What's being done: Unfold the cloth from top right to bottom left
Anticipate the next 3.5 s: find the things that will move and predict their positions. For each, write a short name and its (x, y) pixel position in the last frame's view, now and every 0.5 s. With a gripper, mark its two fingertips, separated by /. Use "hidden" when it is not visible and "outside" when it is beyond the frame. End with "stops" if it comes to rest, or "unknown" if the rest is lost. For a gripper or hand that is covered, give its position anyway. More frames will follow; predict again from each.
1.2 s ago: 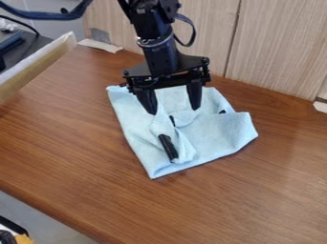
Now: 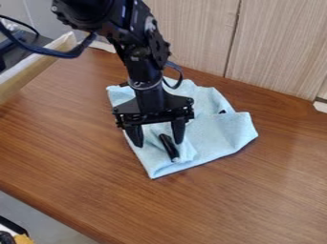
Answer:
light blue cloth with black tape: (179, 123) (179, 124) (179, 124) (177, 124) (176, 125) (166, 127) (159, 131) (155, 133)
black robot gripper: (140, 147)/(178, 144) (153, 149)/(169, 148) (156, 148)/(167, 148) (130, 145)/(141, 144) (105, 143)/(114, 141) (68, 157)/(78, 154) (53, 170)/(64, 167) (46, 174)/(70, 165)

